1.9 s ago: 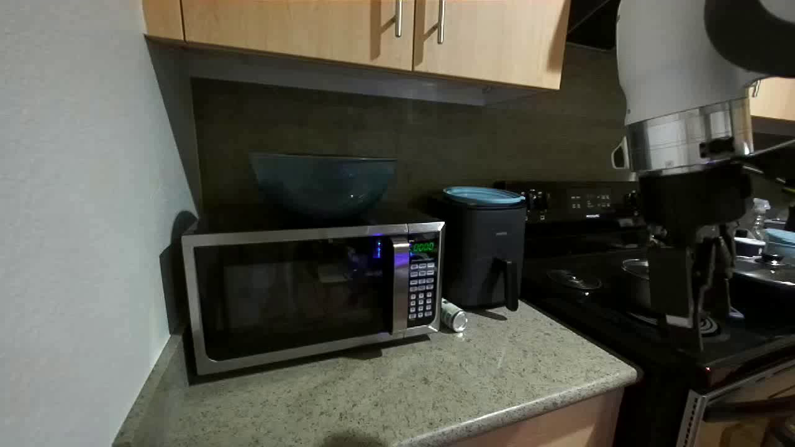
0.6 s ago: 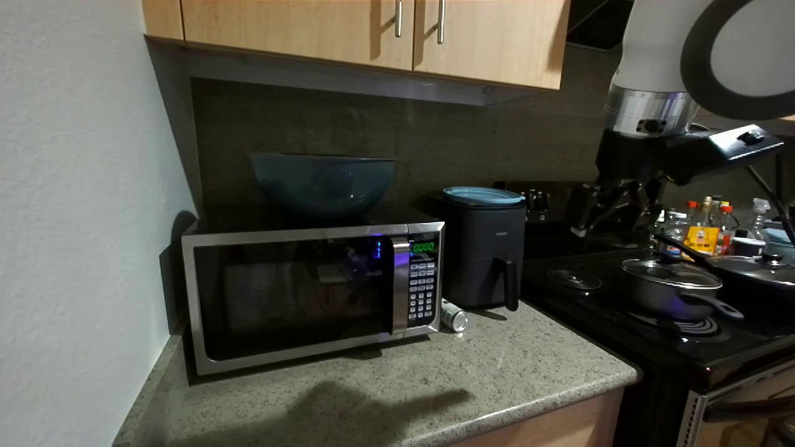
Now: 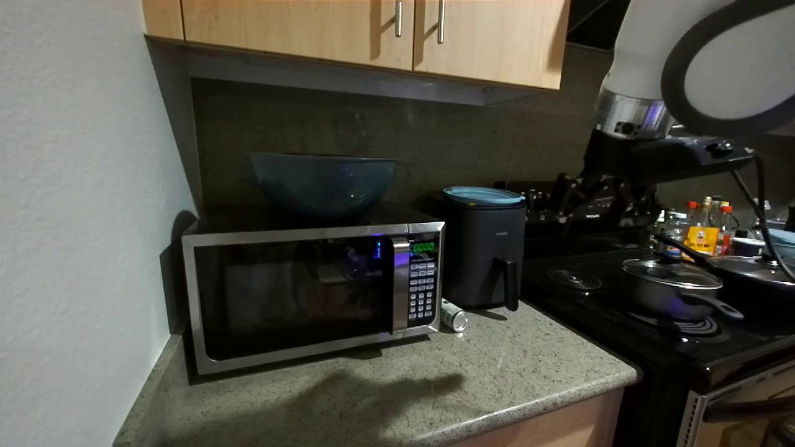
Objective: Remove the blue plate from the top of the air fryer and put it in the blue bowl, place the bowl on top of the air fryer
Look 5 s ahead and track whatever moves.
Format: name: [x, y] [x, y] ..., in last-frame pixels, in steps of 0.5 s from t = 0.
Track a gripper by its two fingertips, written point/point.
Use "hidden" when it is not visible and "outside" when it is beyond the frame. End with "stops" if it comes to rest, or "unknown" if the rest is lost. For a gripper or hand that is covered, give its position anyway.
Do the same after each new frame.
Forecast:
gripper: [611, 222]/[563, 231] [591, 220]/[546, 222] [586, 220]/[541, 222] [555, 200]/[514, 197] [537, 197]/[500, 191] [533, 192]/[498, 183] [537, 195]/[505, 187] [537, 197]/[505, 189] [538, 200]/[505, 192] [534, 205]/[500, 199] [534, 204]/[500, 199]

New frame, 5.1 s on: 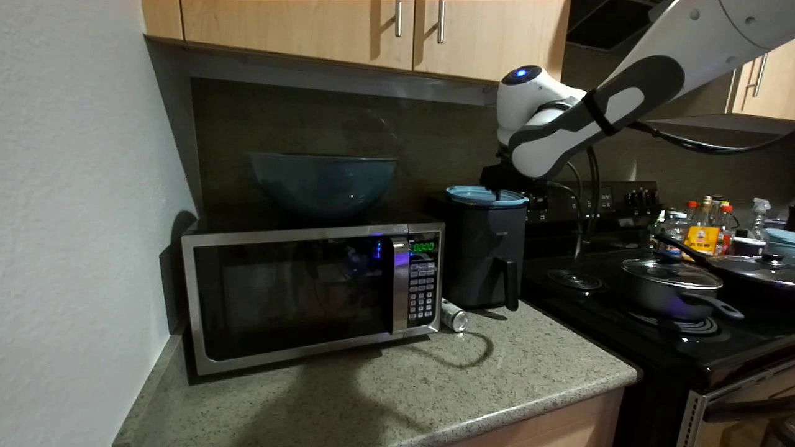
light blue plate: [488, 195] [481, 194] [479, 195] [482, 195] [482, 195] [484, 196] [487, 197] [485, 197] [477, 197] [474, 197] [471, 197]
gripper: [534, 205]/[500, 199] [537, 206]/[503, 201] [538, 205]/[504, 200] [535, 204]/[501, 199] [533, 204]/[500, 198] [536, 207]/[503, 201] [536, 207]/[505, 203] [523, 208]/[508, 205] [519, 207]/[513, 205] [519, 209]/[497, 203] [516, 215]/[485, 203]

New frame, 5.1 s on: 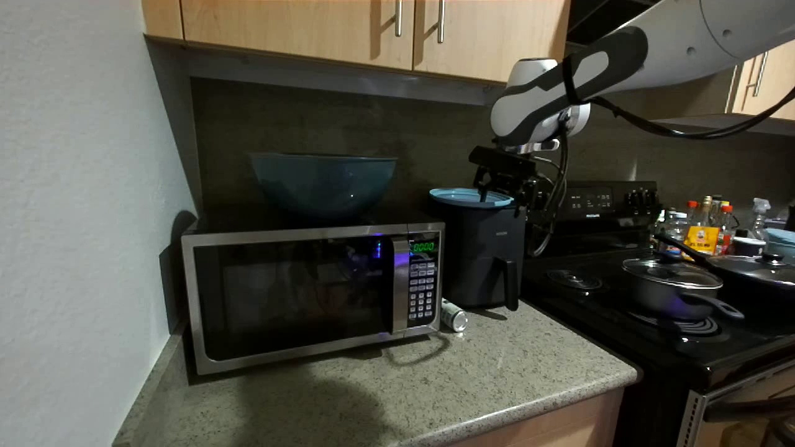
light blue plate: [471, 197] [470, 197] [467, 198] [462, 199] [458, 200] [455, 196] [446, 174] [439, 150] [429, 122] [413, 117] [396, 133]
gripper: [515, 216]/[484, 204] [505, 216]/[481, 203] [497, 211]/[485, 204] [497, 210]/[488, 204] [496, 199]/[491, 197] [498, 190]/[493, 188] [474, 150]/[471, 147] [472, 136]/[470, 134] [465, 109]/[464, 106] [444, 112]/[442, 108] [436, 123]/[434, 120]

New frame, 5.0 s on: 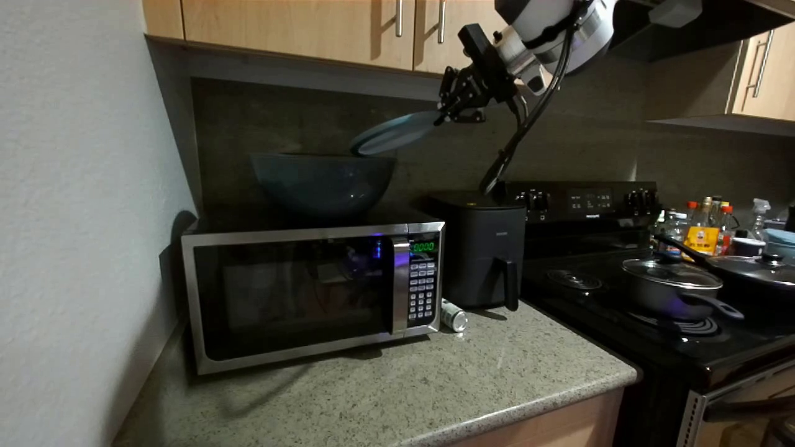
light blue plate: [396, 133] [376, 151] [356, 168] [344, 182] [348, 187] [348, 194] [348, 197] [348, 199] [348, 199] [348, 199] [360, 195]
large dark blue bowl: [324, 184] [326, 178] [328, 173] [333, 169] [345, 168] [345, 180] [346, 185] [347, 187] [347, 187] [347, 187] [358, 185]
gripper: [436, 123]/[434, 120] [392, 141]/[389, 137] [382, 175]/[379, 173] [397, 192]/[385, 186] [407, 184]/[378, 170] [410, 169]/[376, 149] [395, 130]/[361, 109] [418, 135]/[384, 118] [442, 160]/[405, 151] [428, 177]/[396, 170] [427, 180]/[413, 176]

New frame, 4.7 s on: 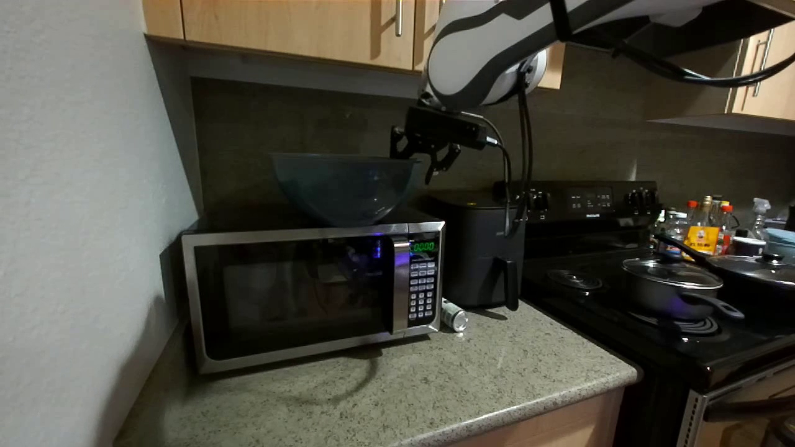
light blue plate: [348, 199] [366, 194] [391, 188] [431, 178] [458, 170] [463, 175] [472, 179] [481, 183] stops
large dark blue bowl: [347, 187] [364, 183] [389, 179] [429, 168] [456, 160] [461, 166] [471, 170] [482, 174] stops
gripper: [427, 181]/[400, 175] [428, 178]/[419, 176] [447, 166]/[442, 164] [489, 154]/[484, 152] [513, 148]/[509, 146] [511, 157]/[507, 155] [523, 162]/[519, 160] [539, 173]/[534, 170] [542, 178]/[524, 170] [532, 163]/[504, 149] [527, 152]/[498, 138]

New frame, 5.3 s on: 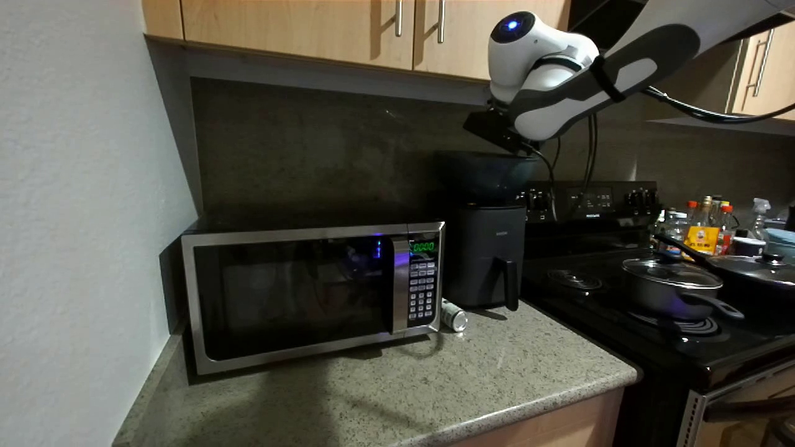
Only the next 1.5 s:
gripper: [529, 152]/[500, 137] [534, 152]/[502, 143] [573, 131]/[535, 126] [641, 103]/[595, 100]

